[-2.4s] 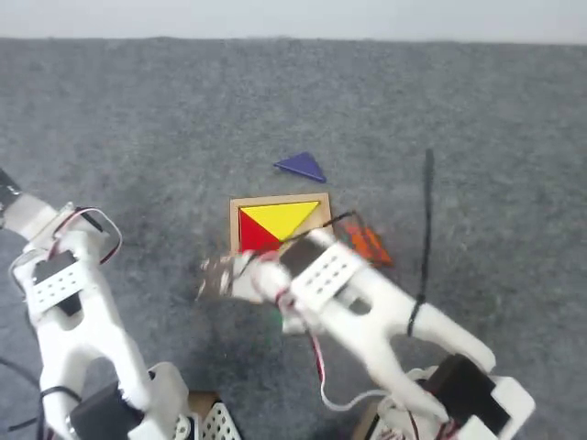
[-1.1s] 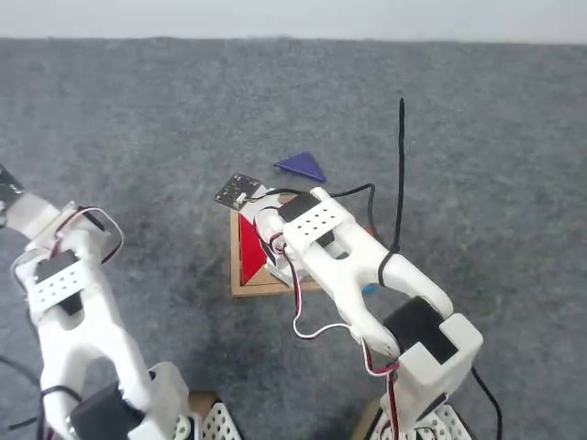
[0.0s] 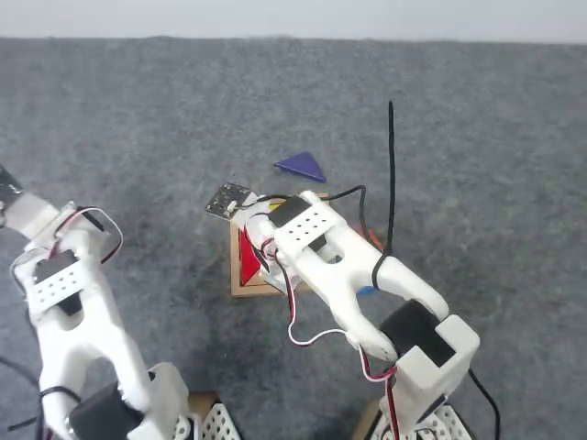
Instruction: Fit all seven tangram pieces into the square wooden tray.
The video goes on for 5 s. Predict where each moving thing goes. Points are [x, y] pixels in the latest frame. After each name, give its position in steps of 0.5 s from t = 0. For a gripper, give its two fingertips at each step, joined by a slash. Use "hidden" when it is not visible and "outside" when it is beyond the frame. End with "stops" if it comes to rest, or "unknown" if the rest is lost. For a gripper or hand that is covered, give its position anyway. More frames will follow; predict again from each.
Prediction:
purple triangle: [302, 166] [302, 166] [302, 166] [302, 166] [302, 166] [302, 166] hidden [339, 186] [344, 188] [348, 191] [345, 197]
right gripper: [280, 274]/[299, 253] [295, 257]/[312, 238] [294, 252]/[310, 235] [310, 229]/[325, 214] [312, 202]/[328, 187] [301, 180]/[320, 163] [296, 176]/[320, 160] [323, 190]/[345, 174] [336, 196]/[350, 176] [346, 202]/[354, 178] [346, 208]/[354, 185]

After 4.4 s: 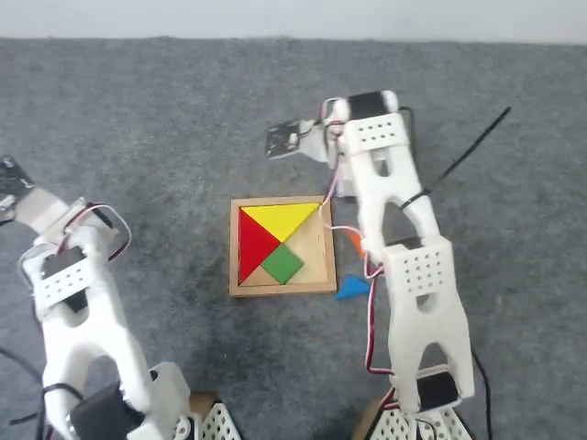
purple triangle: [349, 190] [346, 197] [344, 198] hidden [349, 180] [335, 180] [315, 202] [315, 202] hidden hidden hidden
right gripper: [346, 201]/[354, 177] [346, 208]/[354, 184] [347, 208]/[354, 187] [349, 201]/[356, 181] [349, 189]/[357, 171] [367, 162]/[380, 148] [360, 163]/[380, 150] [307, 203]/[329, 180] [304, 221]/[325, 195] [306, 218]/[324, 198] [314, 221]/[326, 202]

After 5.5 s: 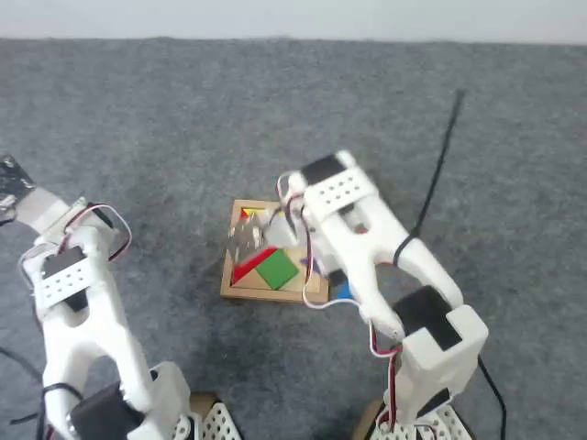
purple triangle: [323, 260] [305, 277] [301, 275] stops
right gripper: [334, 273]/[326, 251] [322, 290]/[307, 269] [318, 287]/[304, 266] [318, 279]/[305, 261] [313, 279]/[308, 261] [307, 279]/[311, 262] [309, 271]/[315, 257] [339, 257]/[349, 245] [316, 268]/[325, 256] [333, 265]/[343, 252] [350, 259]/[366, 244]

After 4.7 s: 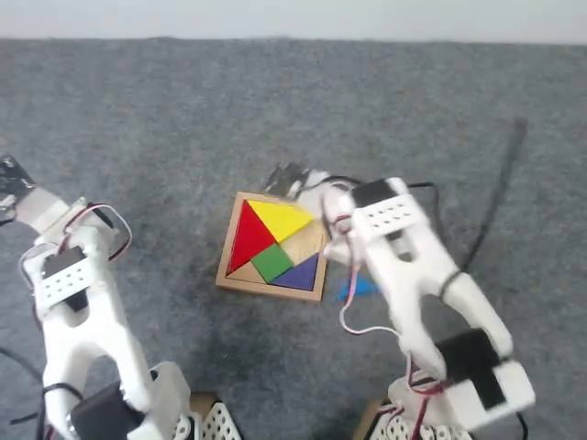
orange parallelogram: hidden hidden [371, 250] [374, 247] [378, 243] [340, 242] [302, 242] [302, 246] [308, 250] stops
right gripper: [344, 262]/[354, 249] [354, 258]/[373, 241] [361, 254]/[379, 240] [367, 246]/[381, 236] [372, 238]/[383, 231] [334, 239]/[345, 236] [295, 239]/[307, 240] [298, 241]/[309, 242] [309, 246]/[321, 242] [312, 249]/[323, 243] [311, 252]/[322, 244]

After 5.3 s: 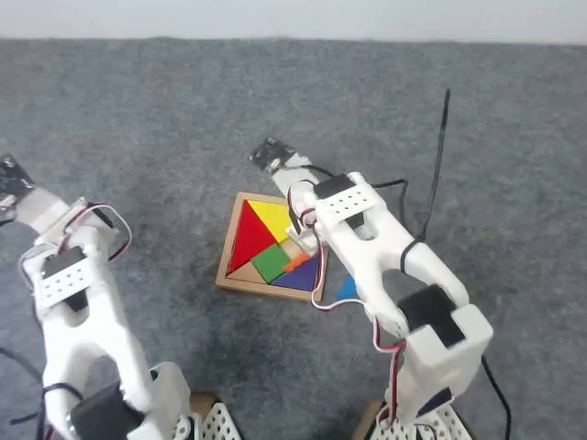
orange parallelogram: [307, 256] [309, 261] [310, 261] [307, 258] [306, 252] hidden hidden [306, 250] hidden hidden [312, 244]
right gripper: [311, 253]/[322, 245] [323, 232]/[337, 220] [334, 254]/[346, 243] [330, 265]/[340, 256] [337, 249]/[346, 241] [317, 265]/[327, 257] [306, 266]/[315, 258] [312, 254]/[321, 246] [309, 257]/[318, 249] [313, 265]/[323, 256] [348, 292]/[358, 282]

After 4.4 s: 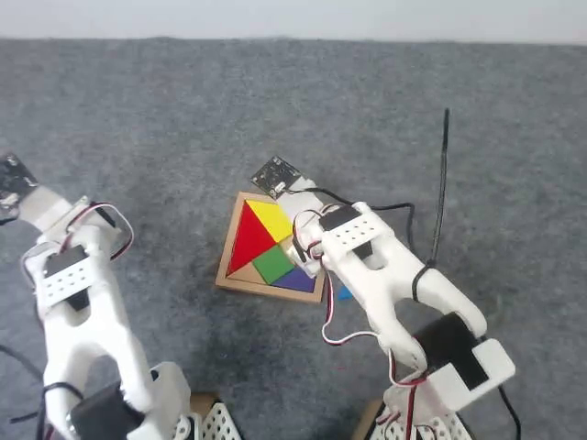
small blue triangle: [354, 288] [354, 288] hidden hidden [347, 290] [346, 291] [346, 291] [346, 291] [341, 293] stops
left gripper: [58, 234]/[64, 228] [58, 234]/[64, 228] [58, 234]/[64, 228] [70, 224]/[77, 220] [91, 209]/[98, 206] [152, 193]/[157, 193] stops
right gripper: [306, 259]/[316, 251] [341, 287]/[351, 277] [351, 306]/[358, 291] [361, 306]/[366, 287] [383, 296]/[385, 277] [349, 280]/[373, 269] [337, 285]/[364, 294] [336, 268]/[360, 289] [331, 277]/[354, 294] [327, 286]/[348, 299] [329, 290]/[348, 301]

